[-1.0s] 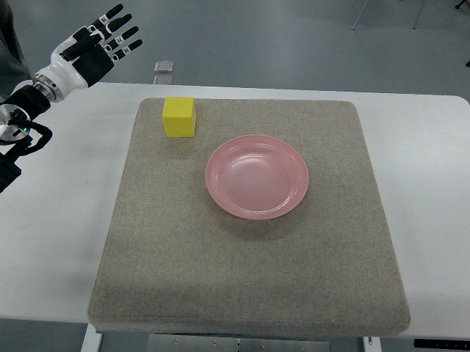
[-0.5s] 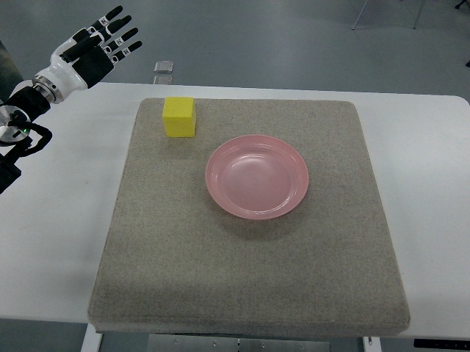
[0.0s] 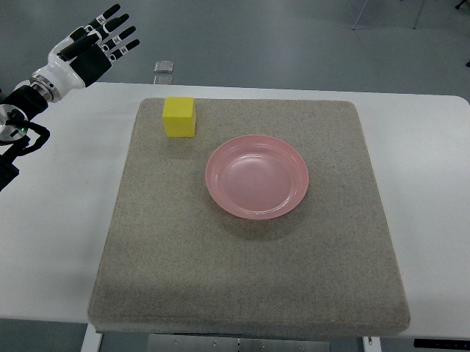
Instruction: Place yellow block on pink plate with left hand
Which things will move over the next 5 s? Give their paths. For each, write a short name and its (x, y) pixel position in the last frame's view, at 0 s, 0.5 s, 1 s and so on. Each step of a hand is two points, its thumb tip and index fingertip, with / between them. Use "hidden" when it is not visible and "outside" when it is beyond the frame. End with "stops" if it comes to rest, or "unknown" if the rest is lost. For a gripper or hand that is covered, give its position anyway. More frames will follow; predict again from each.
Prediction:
yellow block: (179, 117) (179, 117) (179, 117) (179, 117) (179, 117) (184, 118) (207, 122) (232, 141) (257, 167) (264, 173) (264, 173)
left robot hand: (97, 37)/(118, 6) (124, 67)/(145, 33) (149, 95)/(169, 56) (173, 123)/(192, 78) (179, 130)/(196, 91) (185, 132)/(201, 100) (206, 136)/(224, 104) (223, 152)/(251, 113) (238, 173)/(280, 125) (233, 139)/(264, 81) (188, 105)/(218, 62)

